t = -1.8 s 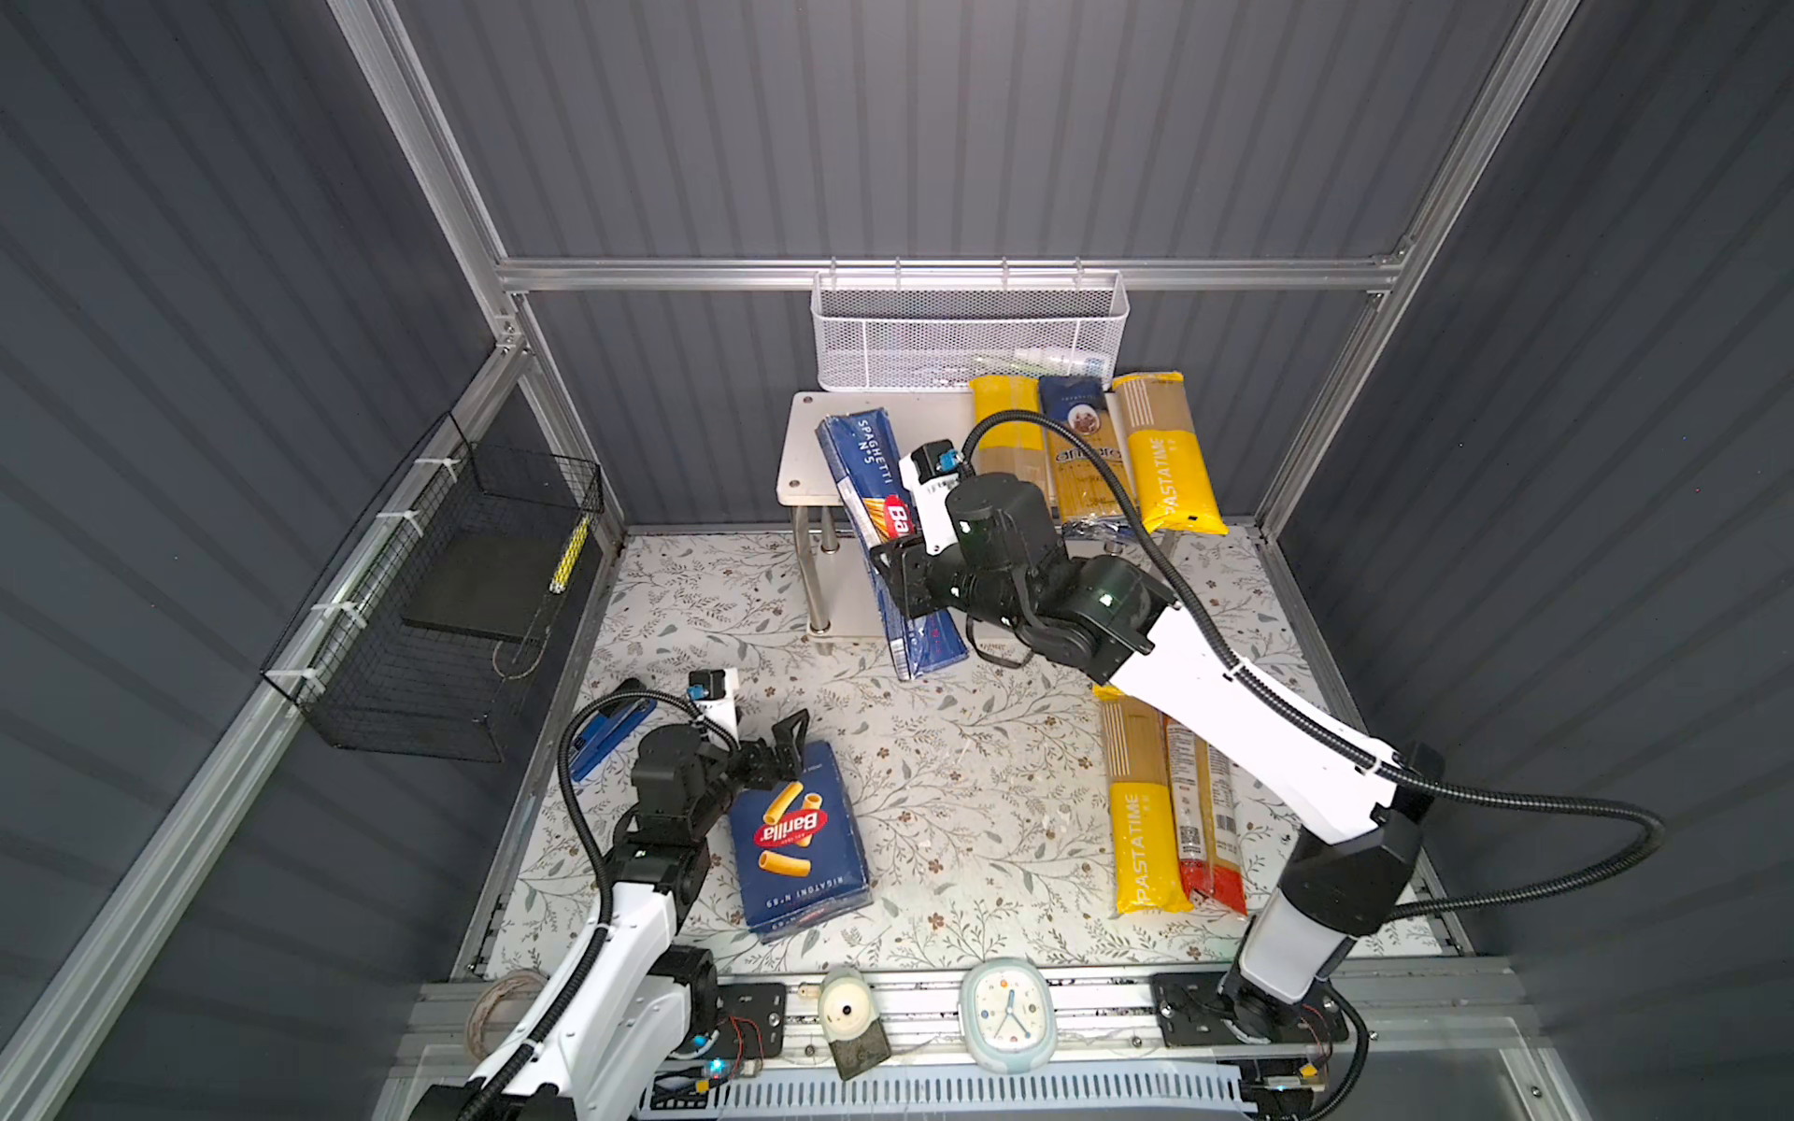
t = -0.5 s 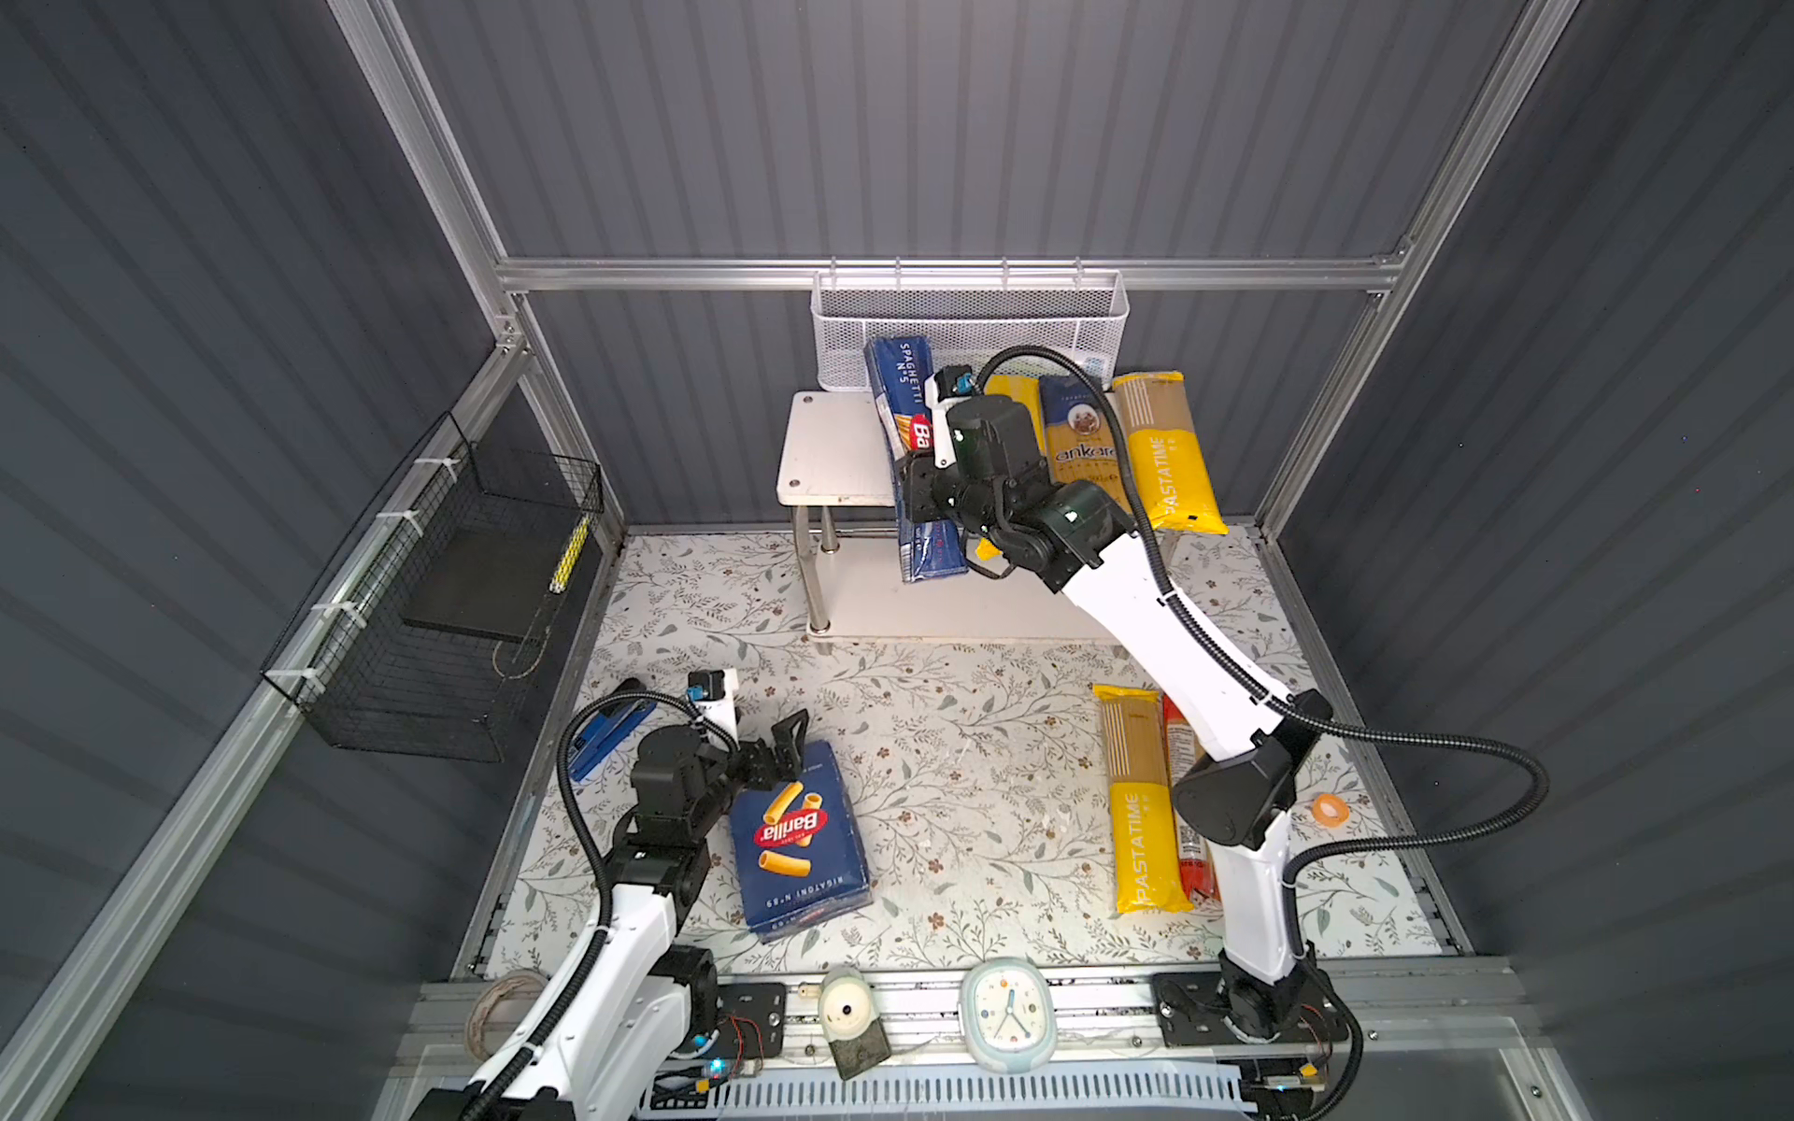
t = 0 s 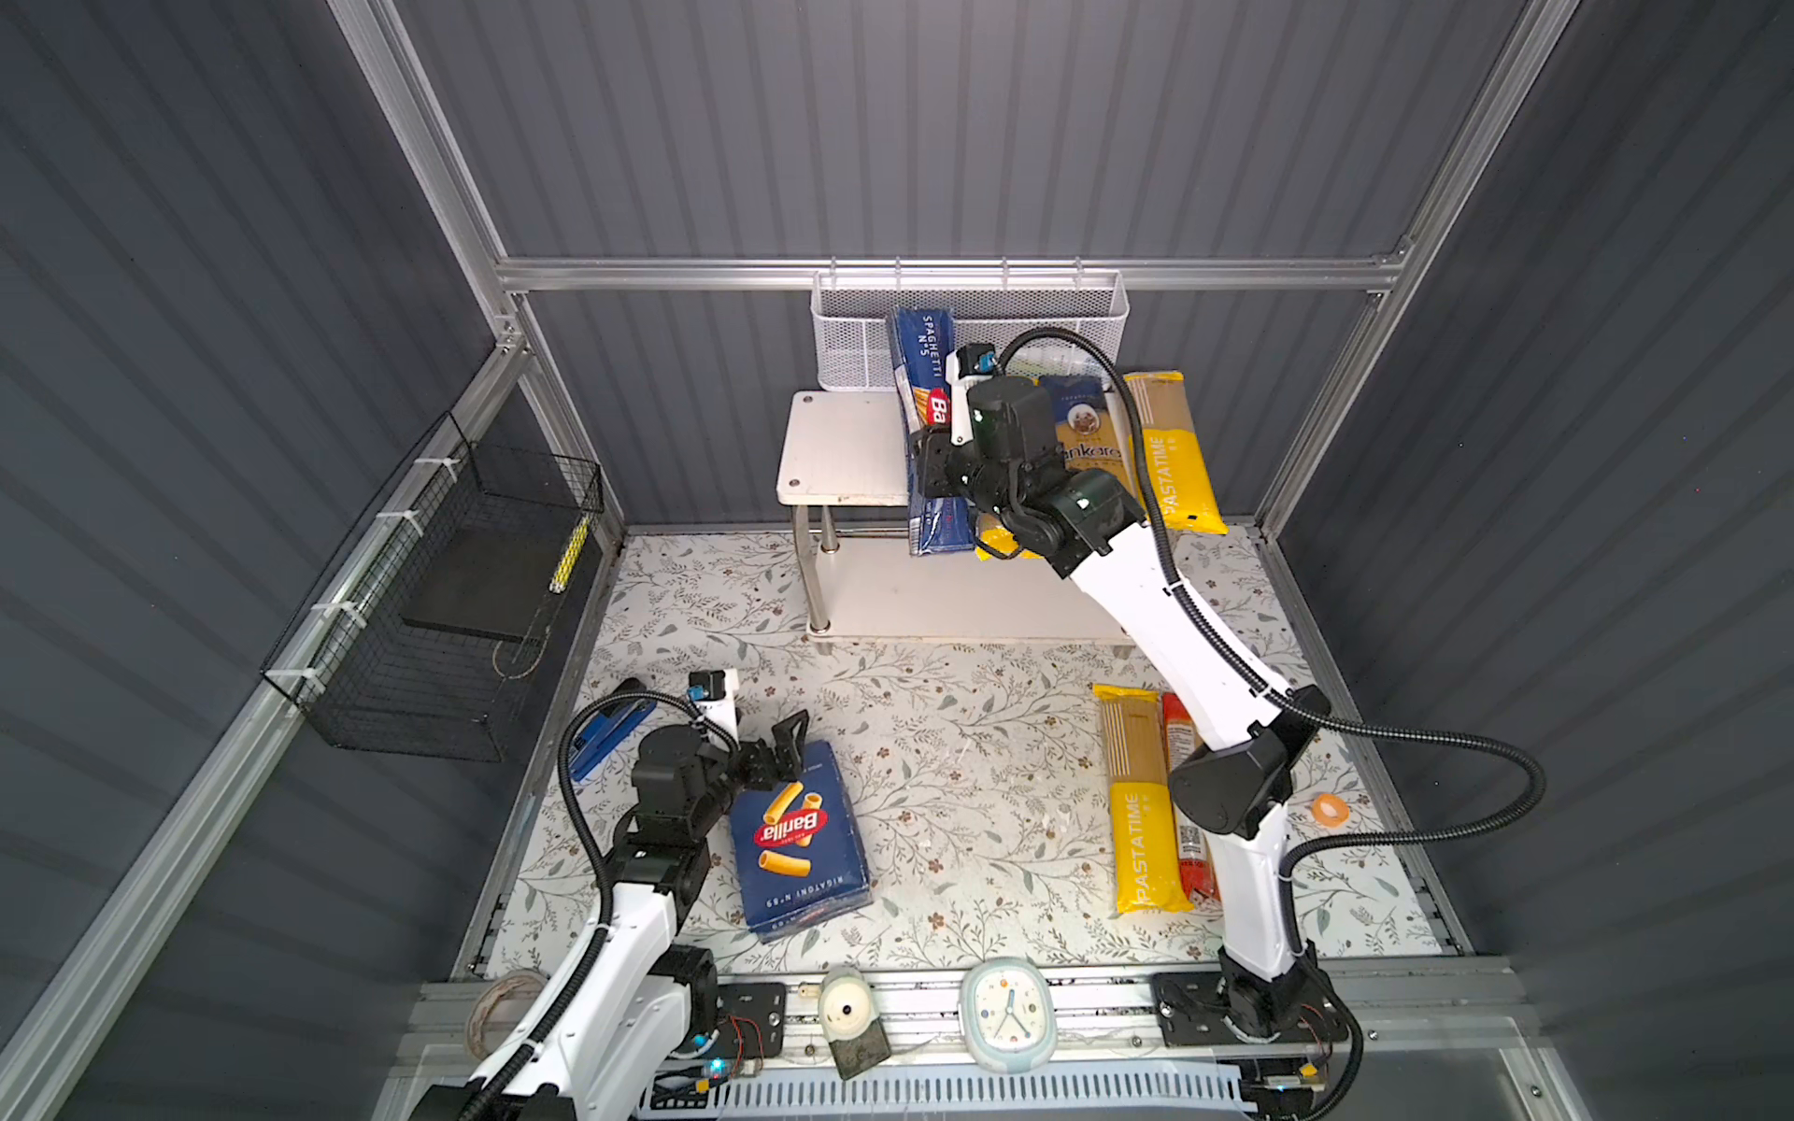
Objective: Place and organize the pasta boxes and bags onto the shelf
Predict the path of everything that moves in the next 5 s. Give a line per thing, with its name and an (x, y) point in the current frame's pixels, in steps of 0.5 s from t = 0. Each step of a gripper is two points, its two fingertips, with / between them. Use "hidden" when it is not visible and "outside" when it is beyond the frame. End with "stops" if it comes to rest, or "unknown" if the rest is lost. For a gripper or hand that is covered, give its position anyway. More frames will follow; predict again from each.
robot's left gripper: (741, 712)/(805, 715) (741, 712)/(806, 715) (741, 712)/(806, 715) (741, 712)/(806, 715) (740, 712)/(805, 715) (740, 713)/(805, 716) (740, 713)/(805, 716) (740, 713)/(804, 715) (740, 714)/(804, 716) (757, 703)/(819, 708) (793, 681)/(855, 694)
robot's right gripper: (911, 438)/(940, 437) (908, 434)/(943, 435) (908, 428)/(947, 430) (905, 409)/(947, 411) (931, 488)/(974, 468) (911, 584)/(949, 556) (902, 572)/(940, 544) (883, 568)/(920, 539) (952, 608)/(993, 577) (1047, 719)/(1095, 693) (1096, 765)/(1151, 769)

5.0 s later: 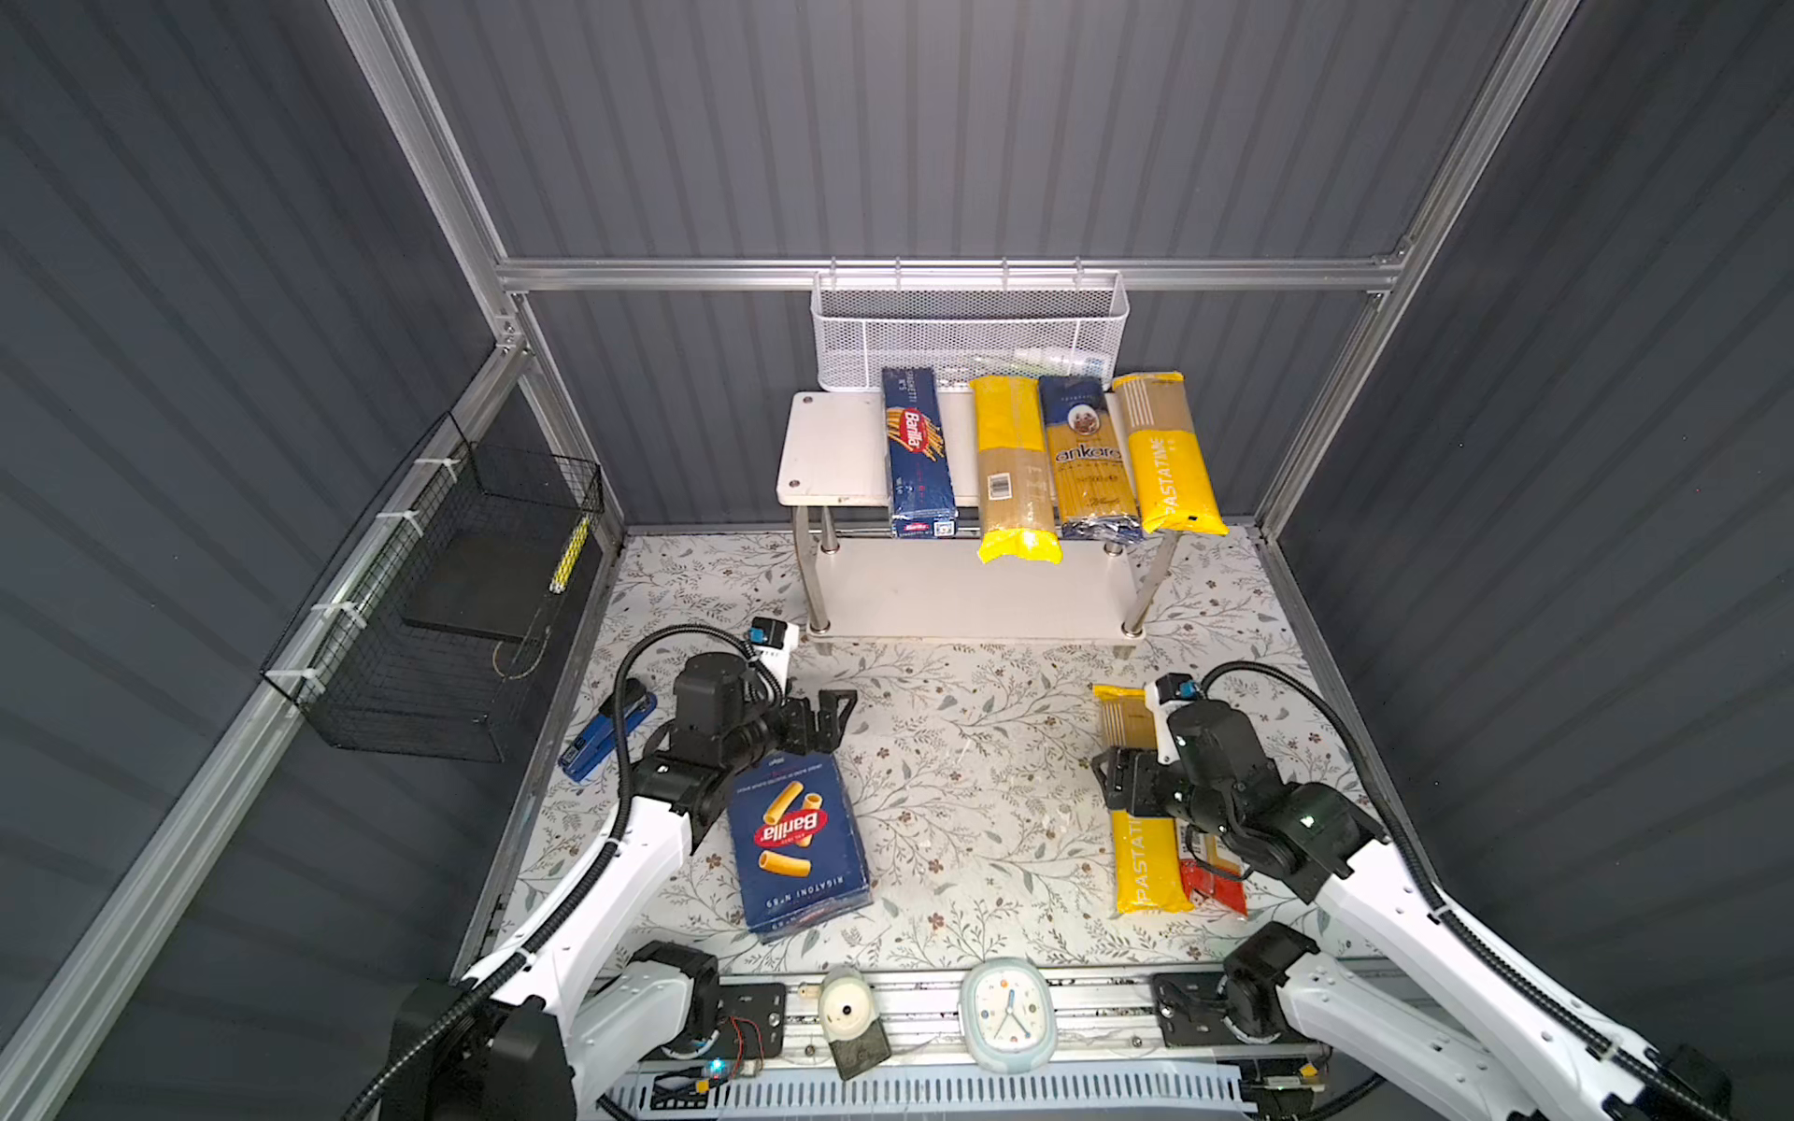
yellow spaghetti bag: (1141, 799) (1141, 799) (1141, 799) (1123, 795) (1096, 790) (1096, 790) (1096, 790) (1096, 790) (1093, 790) stops
robot's left gripper: (791, 683)/(853, 695) (798, 695)/(860, 710) (782, 716)/(846, 728) (766, 713)/(834, 723) stops
robot's right gripper: (1095, 763)/(1149, 765) (1098, 758)/(1153, 775) (1095, 760)/(1147, 779) (1070, 750)/(1116, 769) (1032, 742)/(1084, 753) (1063, 777)/(1131, 785) (1056, 785)/(1123, 793) (1065, 783)/(1117, 789) (1069, 782)/(1111, 788) (1076, 780)/(1100, 785) (1078, 781)/(1094, 785)

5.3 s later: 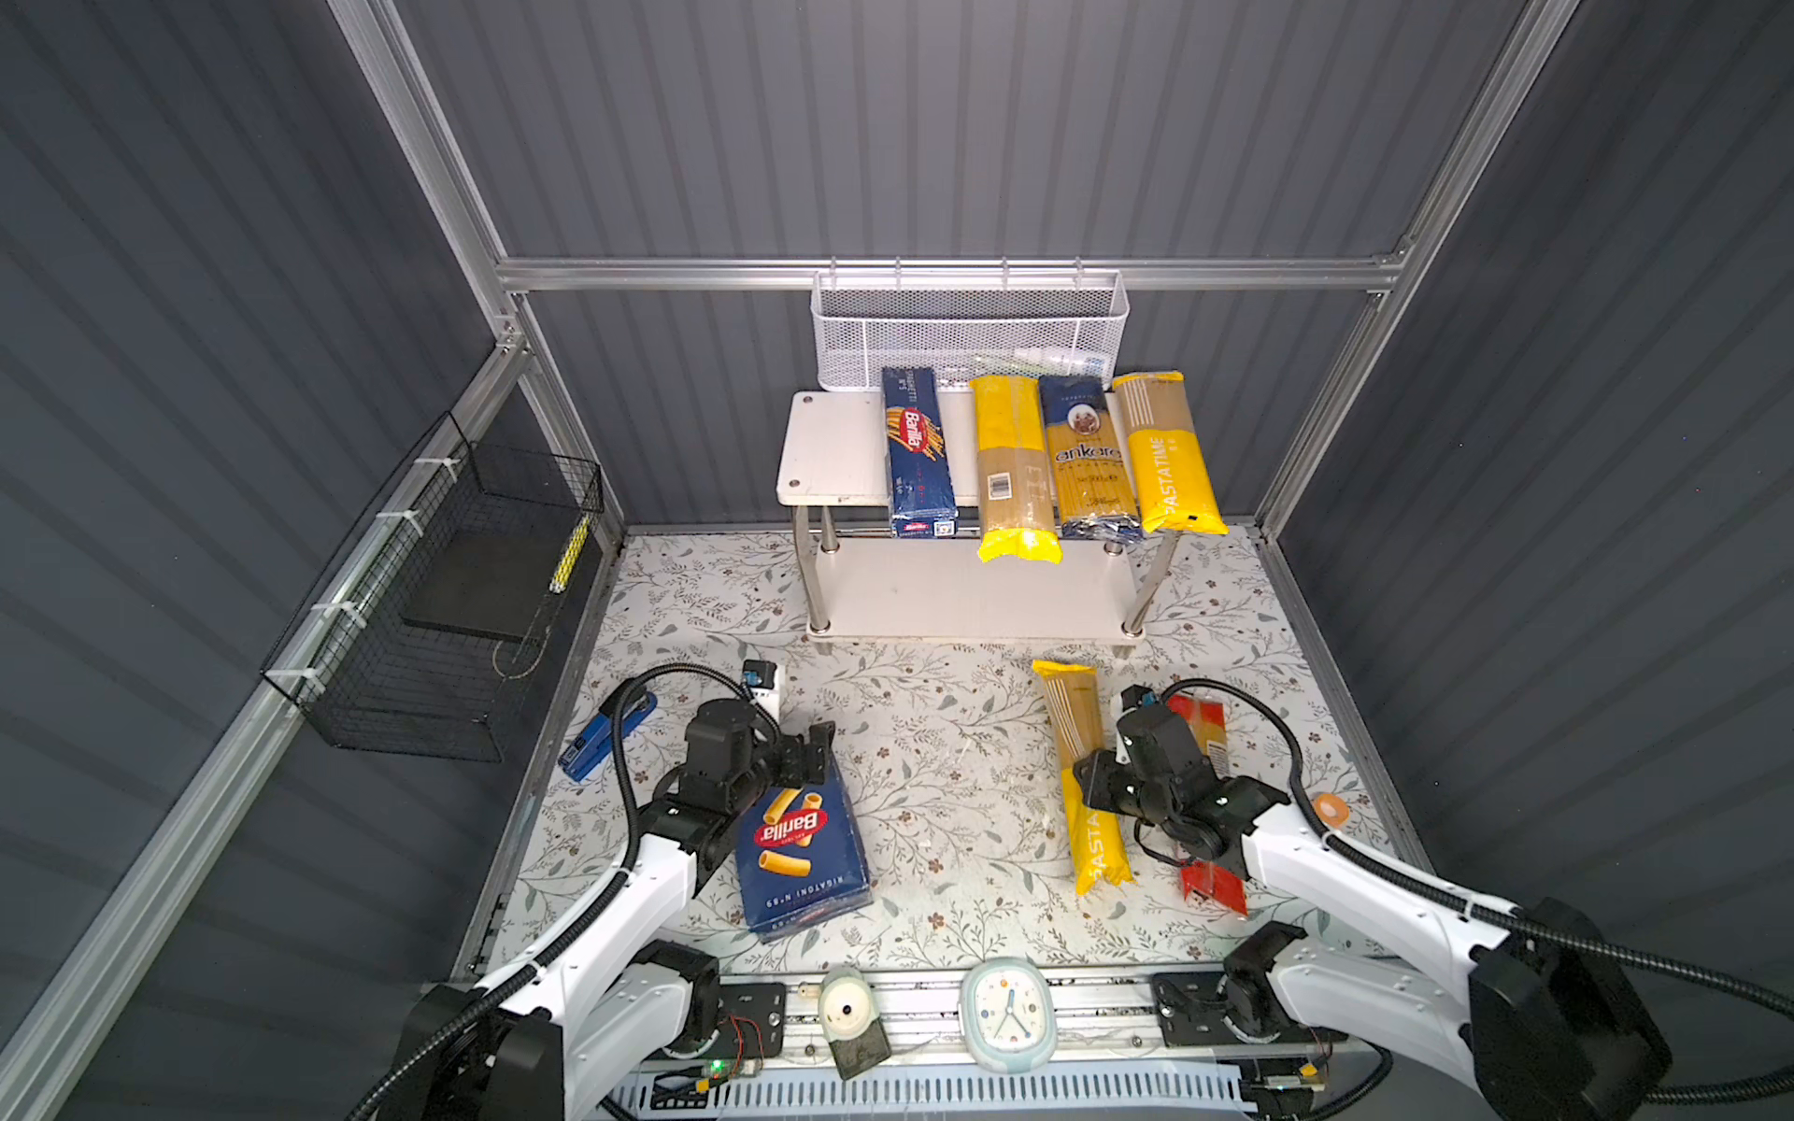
yellow spaghetti bag: (1082, 773) (1087, 754) (1092, 724) (1089, 677) (1085, 642) (1080, 625) stops
robot's left gripper: (765, 718)/(832, 727) (765, 718)/(832, 726) (761, 716)/(829, 723) (754, 723)/(823, 725) (762, 686)/(830, 687) (766, 692)/(833, 692) (759, 693)/(828, 693) (756, 701)/(825, 702) (745, 712)/(817, 715) stops
robot's right gripper: (1077, 769)/(1090, 772) (1082, 754)/(1094, 757) (1090, 719)/(1102, 722) (1086, 673)/(1097, 676) (1076, 640)/(1087, 644) (1070, 628)/(1081, 632) (1080, 619)/(1090, 623) (1074, 604)/(1099, 616) (1072, 597)/(1102, 612) (1076, 663)/(1107, 676) (1048, 710)/(1078, 724)

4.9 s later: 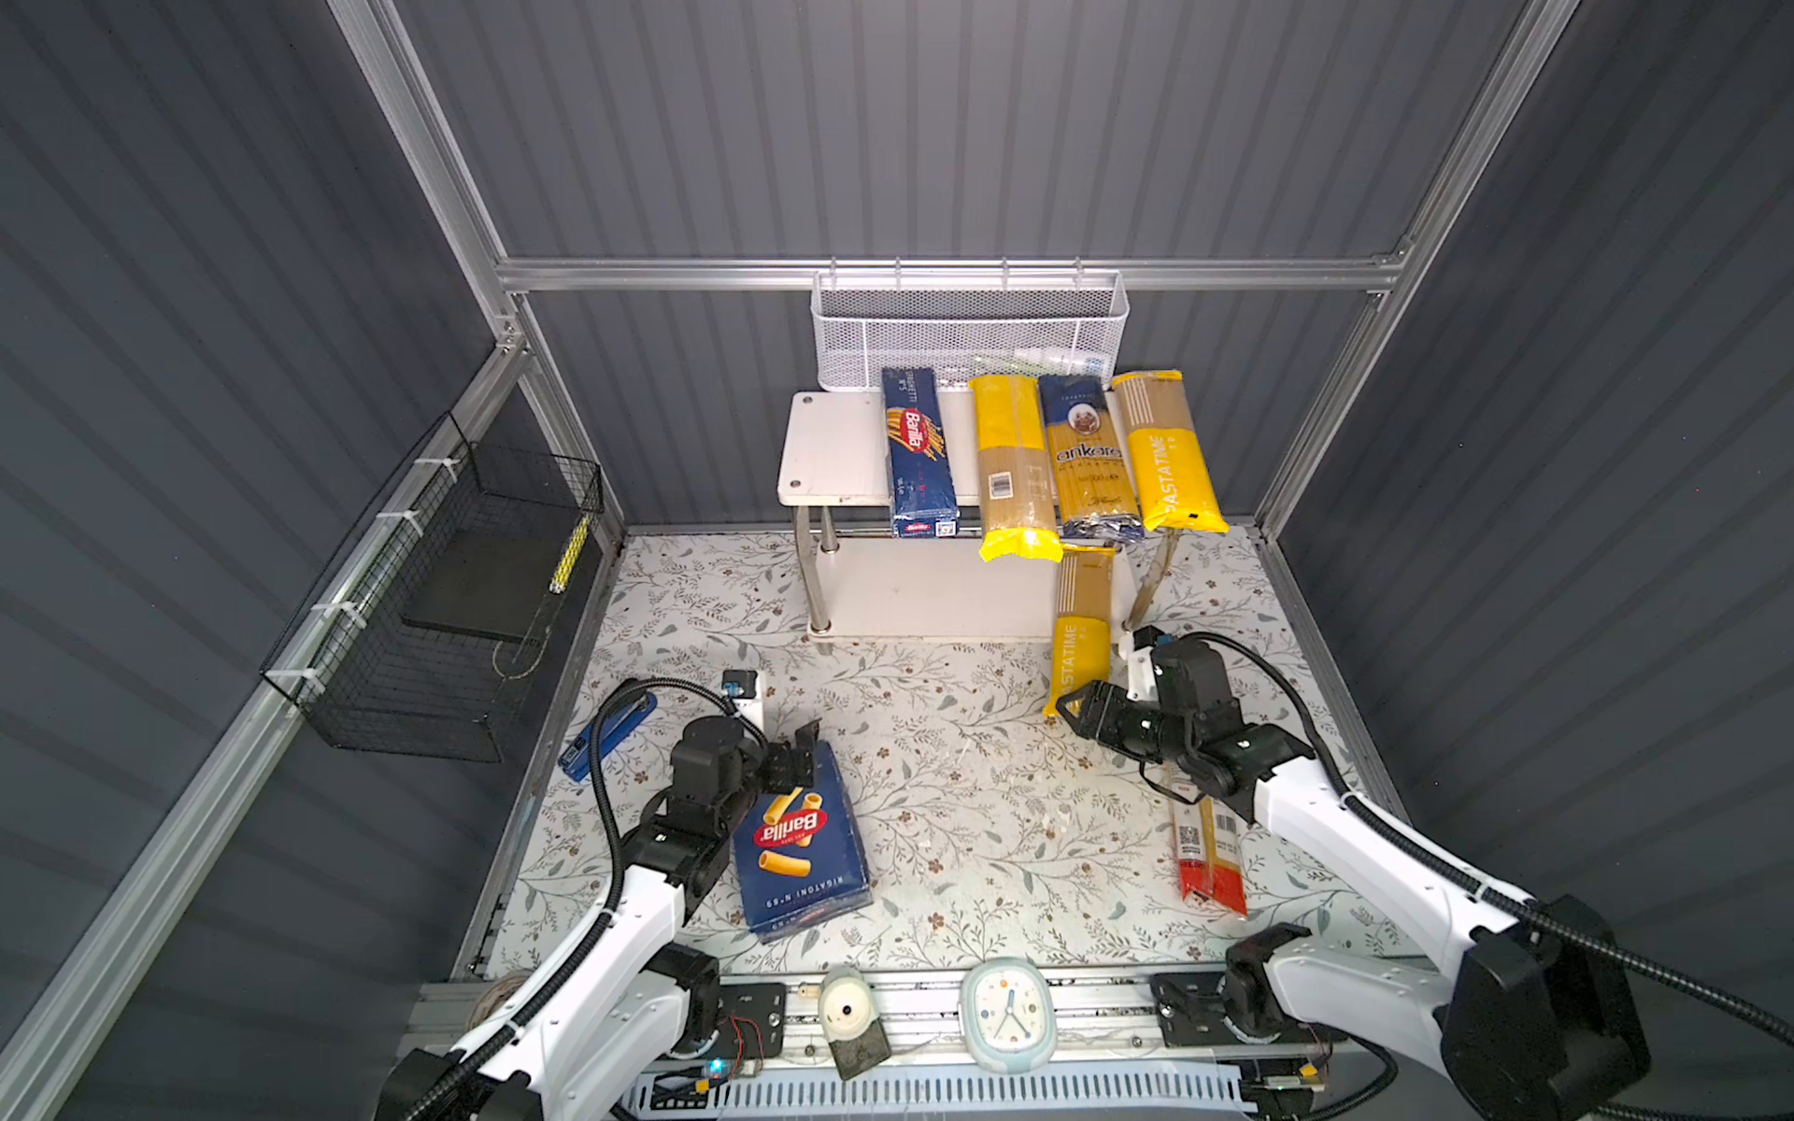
red spaghetti bag: (1203, 802) (1203, 802) (1203, 802) (1203, 802) (1203, 802) (1203, 802) (1203, 802) (1202, 802) (1188, 802) (1132, 804) (1127, 804)
robot's right gripper: (1057, 704)/(1088, 718) (1039, 732)/(1072, 747) (1030, 708)/(1061, 723) (1041, 682)/(1072, 700) (1058, 667)/(1093, 688) (1115, 685)/(1162, 712) (1173, 705)/(1224, 751) (1187, 716)/(1233, 769) (1176, 726)/(1215, 780) (1124, 735)/(1163, 786) (1107, 763)/(1153, 809)

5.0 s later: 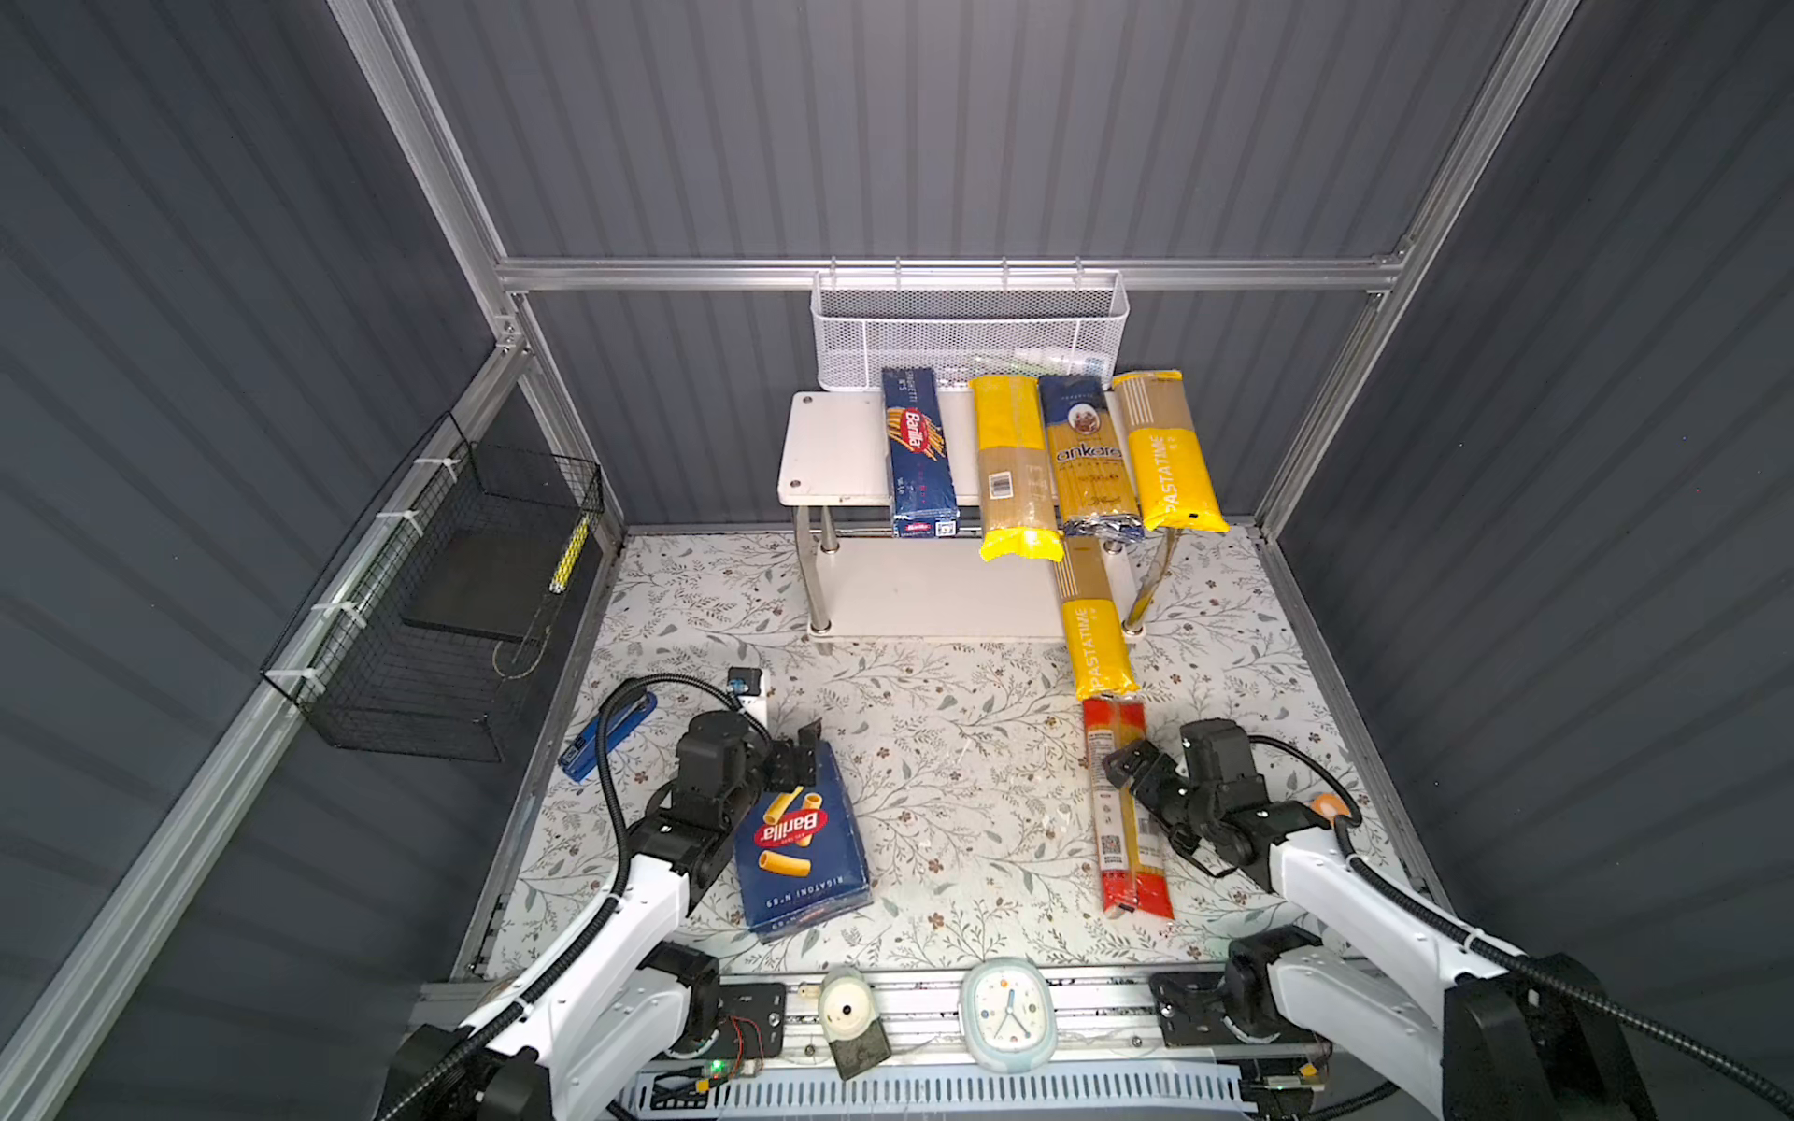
red spaghetti bag: (1127, 804) (1082, 793) (1068, 785) (1046, 782) (1060, 788) (1060, 788) (1060, 788) (1060, 788) (1057, 788) (1037, 791) (1024, 781)
robot's left gripper: (748, 720)/(818, 726) (796, 715)/(857, 733) (805, 705)/(864, 730) (807, 708)/(865, 734) (810, 709)/(867, 735) (810, 709)/(868, 735) (801, 700)/(861, 726) (784, 710)/(847, 733) stops
robot's right gripper: (1107, 763)/(1153, 809) (1049, 771)/(1112, 795) (1028, 774)/(1096, 786) (1005, 802)/(1074, 798) (1036, 813)/(1108, 812) (1030, 805)/(1100, 803) (1029, 797)/(1098, 799) (1025, 800)/(1090, 802) (1035, 800)/(1086, 803) (1016, 805)/(1051, 802) (1013, 793)/(1035, 791)

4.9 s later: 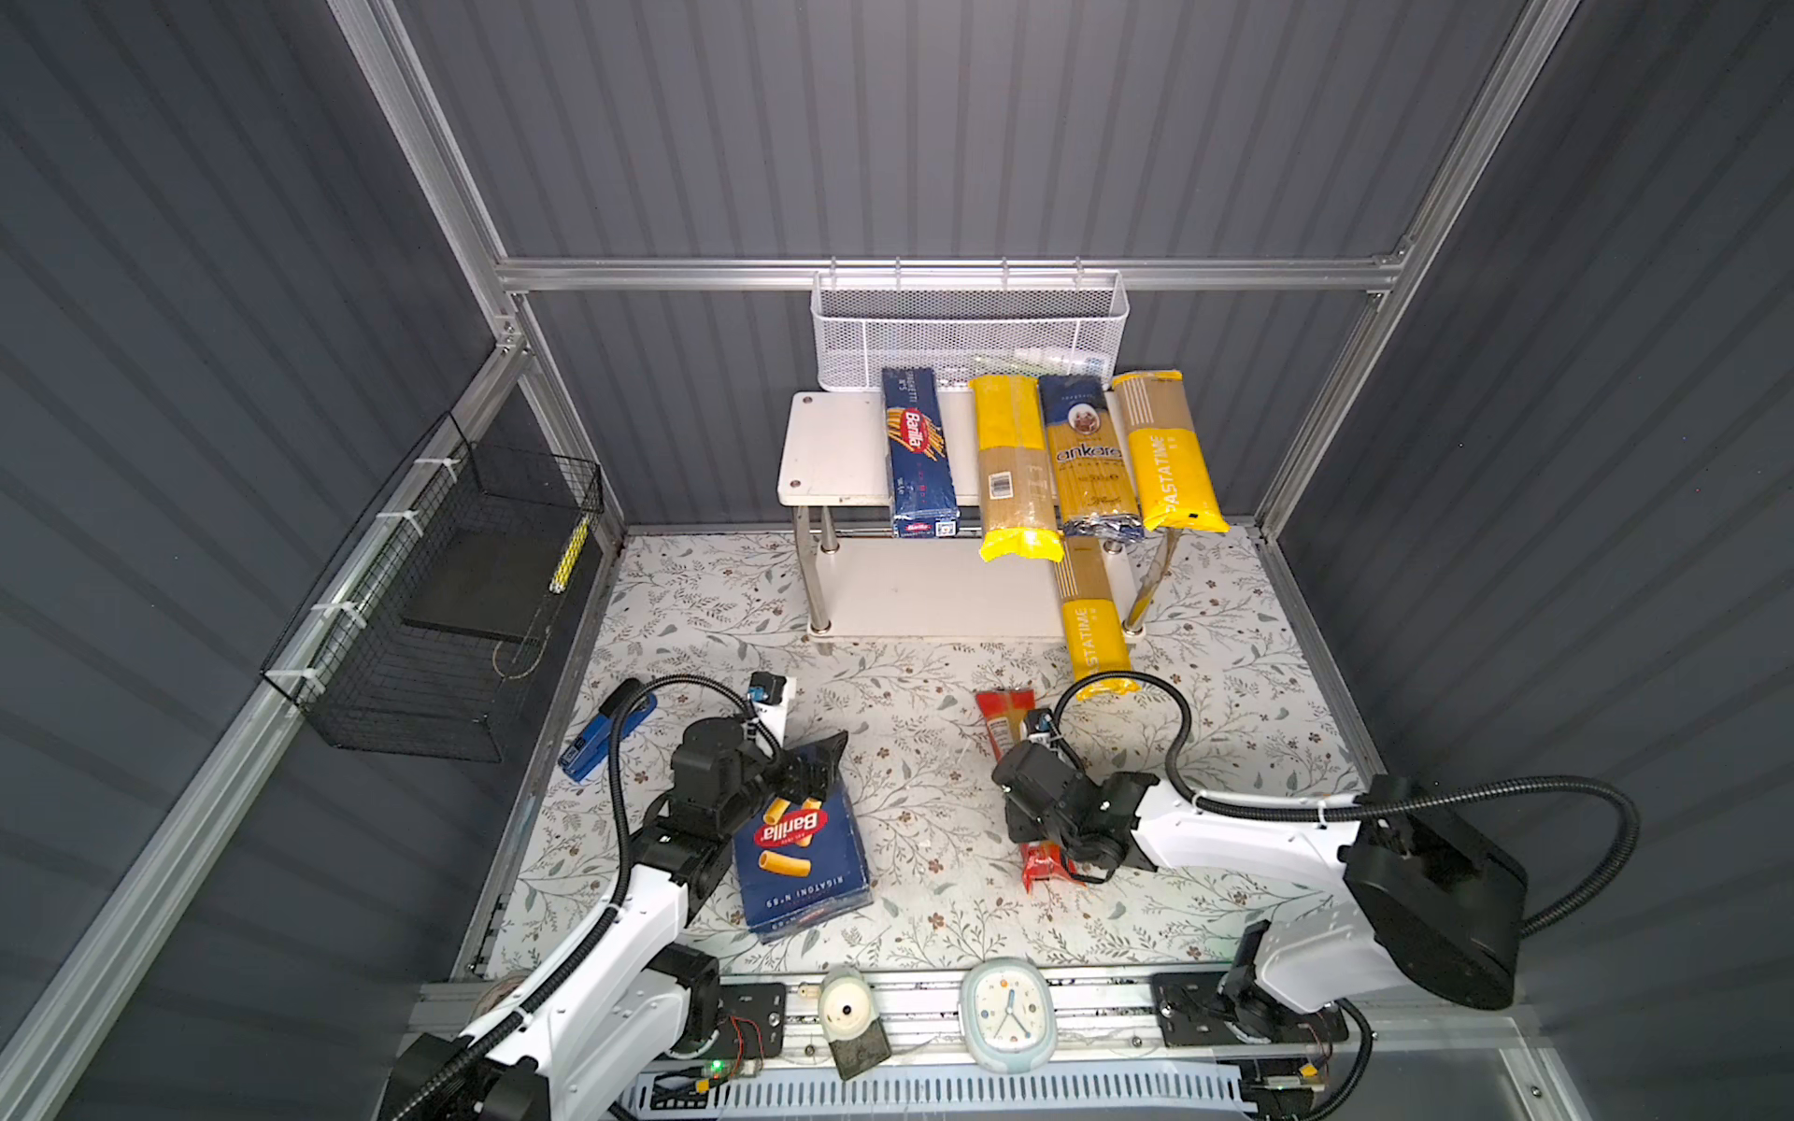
red spaghetti bag: (1026, 785) (1018, 768) (1019, 729) (1024, 685) (1031, 638) (1027, 617) (1029, 601) stops
robot's right gripper: (1013, 797)/(1037, 794) (1007, 779)/(1025, 777) (999, 746)/(1016, 744) (1016, 690)/(1033, 690) (1023, 656)/(1039, 657) (1018, 635)/(1035, 636) (1018, 621)/(1034, 622) (1020, 613)/(1036, 615) (1019, 601)/(1038, 604) (1013, 584)/(1046, 590) (1009, 621)/(1044, 627)

